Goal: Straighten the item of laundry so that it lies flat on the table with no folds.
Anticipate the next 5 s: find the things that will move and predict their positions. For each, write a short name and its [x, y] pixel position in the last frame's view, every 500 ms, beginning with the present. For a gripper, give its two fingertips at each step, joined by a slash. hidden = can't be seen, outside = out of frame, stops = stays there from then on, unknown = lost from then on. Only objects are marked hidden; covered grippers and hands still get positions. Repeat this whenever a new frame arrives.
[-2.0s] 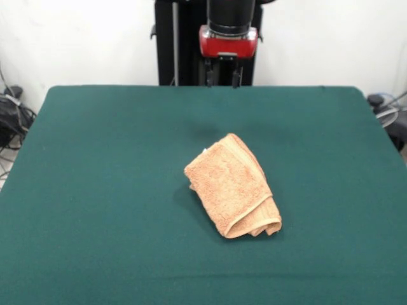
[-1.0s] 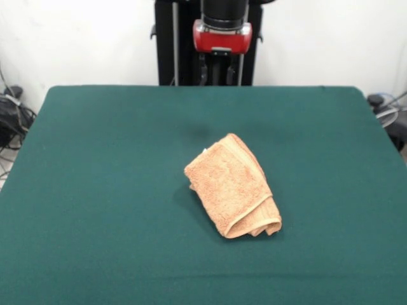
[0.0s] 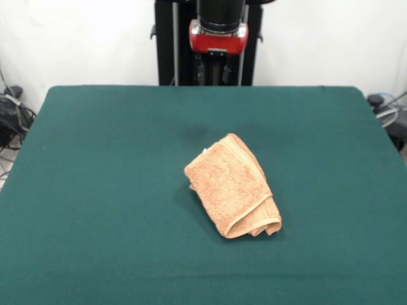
gripper: [227, 81]/[206, 80] [223, 88]/[202, 87] [222, 106]/[201, 105] [236, 122]/[215, 122] [247, 129]/[225, 128] [248, 151]/[225, 150] [248, 169]/[224, 168] [247, 176]/[224, 175] stops

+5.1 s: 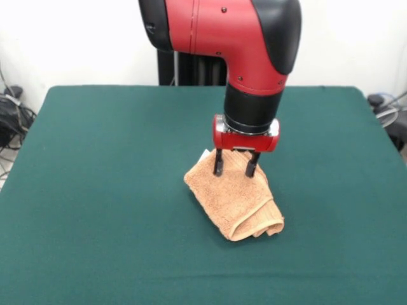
orange towel: [233, 192] [233, 193] [233, 193] [233, 193] [231, 190] [222, 185] [214, 180] [213, 176] [212, 174] [212, 164] [211, 158]
gripper: [247, 177]/[224, 176] [236, 177]/[236, 177] [236, 177]/[236, 177] [237, 177]/[236, 177] [237, 171]/[236, 171] [226, 165]/[226, 165] [217, 161]/[216, 161] [217, 158]/[217, 158] [216, 152]/[216, 152] [217, 139]/[216, 139] [215, 132]/[215, 132]

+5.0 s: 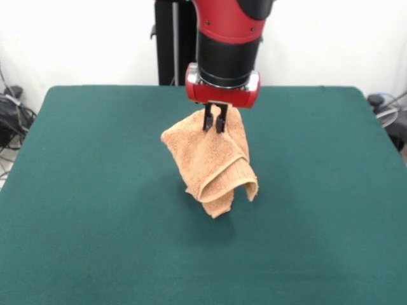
orange towel: [211, 158] [214, 156] [230, 155] [254, 155] [268, 155] [266, 156] [264, 158] [264, 162] [264, 168] [262, 169] [261, 169]
gripper: [215, 133]/[215, 133] [217, 129]/[217, 129] [232, 128]/[231, 128] [266, 126]/[266, 126] [284, 126]/[284, 126] [283, 130]/[283, 130] [282, 133]/[282, 133] [284, 133]/[276, 133] [287, 134]/[263, 133] [282, 135]/[258, 134] [279, 136]/[255, 135]

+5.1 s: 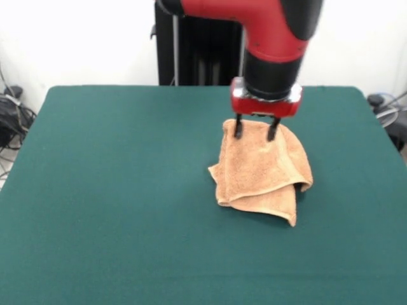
gripper: [275, 138]/[251, 136] [199, 159]/[176, 156] [174, 167]/[154, 164] [175, 167]/[154, 164] [175, 127]/[153, 124] [180, 96]/[157, 92] [219, 95]/[195, 93] [276, 94]/[251, 93] [315, 98]/[291, 99] [327, 127]/[304, 127] [316, 146]/[295, 144]

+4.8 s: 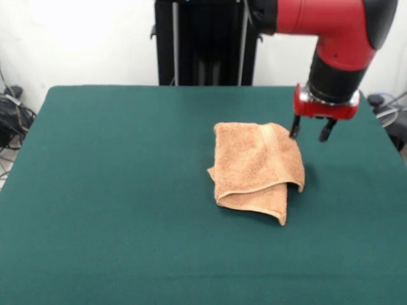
orange towel: [256, 170] [256, 170] [255, 170] [234, 177] [212, 180] [203, 180] stops
gripper: [322, 140]/[300, 139] [311, 153]/[291, 151] [311, 153]/[290, 151] [286, 159]/[265, 156] [250, 160]/[229, 157] [229, 159]/[209, 155] [231, 159]/[211, 155] [238, 147]/[217, 144] [251, 121]/[229, 117] [277, 123]/[255, 119] [288, 138]/[267, 135]

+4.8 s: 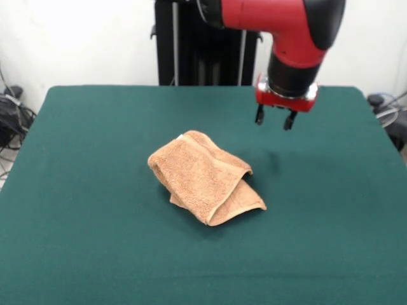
gripper: [285, 128]/[264, 125] [289, 151]/[269, 148] [288, 151]/[269, 149] [288, 151]/[268, 148] [285, 148]/[265, 145] [285, 134]/[263, 131] [289, 133]/[266, 129] [307, 152]/[282, 148] [344, 161]/[319, 157] [380, 173]/[356, 168] [389, 191]/[366, 185]

